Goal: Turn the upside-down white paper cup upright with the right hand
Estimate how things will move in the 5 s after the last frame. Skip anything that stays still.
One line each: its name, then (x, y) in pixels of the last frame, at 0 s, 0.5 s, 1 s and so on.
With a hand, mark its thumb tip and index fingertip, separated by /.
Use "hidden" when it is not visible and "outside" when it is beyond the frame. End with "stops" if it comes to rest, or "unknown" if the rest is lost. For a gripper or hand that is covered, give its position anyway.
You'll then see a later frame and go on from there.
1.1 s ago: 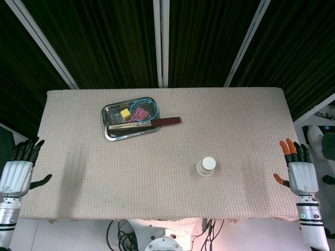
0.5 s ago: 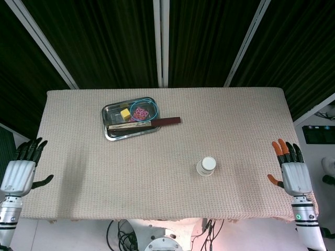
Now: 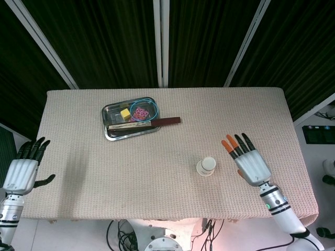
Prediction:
white paper cup: (206, 166) (206, 166) hidden hidden (206, 164) (212, 158) stops
right robot hand: (238, 170)/(222, 141) (208, 171)/(190, 152) (204, 170)/(188, 156) (205, 169)/(196, 161) (212, 169)/(203, 155) (214, 165)/(213, 150) (215, 167)/(216, 149) (216, 167)/(213, 134) (216, 169)/(202, 140) (214, 171)/(201, 148) (212, 169)/(204, 153)

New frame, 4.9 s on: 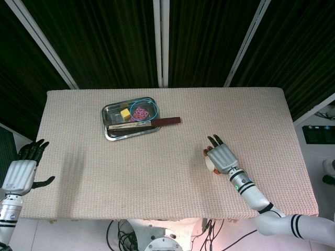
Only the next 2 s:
white paper cup: (215, 161) (207, 157) (203, 151) (204, 157) (208, 161)
right robot hand: (214, 170)/(205, 154) (206, 166)/(199, 148) (202, 158)/(202, 140) (203, 164)/(203, 146) (209, 168)/(212, 132)

